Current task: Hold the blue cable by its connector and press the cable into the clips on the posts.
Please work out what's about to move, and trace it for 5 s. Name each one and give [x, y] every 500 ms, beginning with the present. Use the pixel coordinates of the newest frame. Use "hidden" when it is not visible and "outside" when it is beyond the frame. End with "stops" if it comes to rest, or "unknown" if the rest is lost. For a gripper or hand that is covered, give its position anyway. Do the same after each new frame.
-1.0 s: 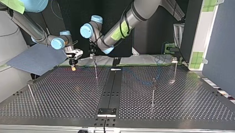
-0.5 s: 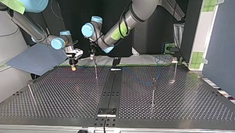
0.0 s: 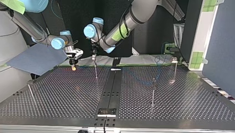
blue cable: [134, 75] [134, 75] [134, 75] [134, 75] [132, 76] [131, 76] [130, 75] [129, 75] stops
robot's left gripper: [94, 57] [97, 58] [97, 58] [97, 57] [98, 55] [98, 54] [99, 51] [99, 47] [100, 46] [106, 44] [119, 37]
robot's right gripper: [76, 67] [76, 67] [76, 67] [76, 66] [73, 66] [71, 66] [68, 67] [64, 71] [62, 72] stops

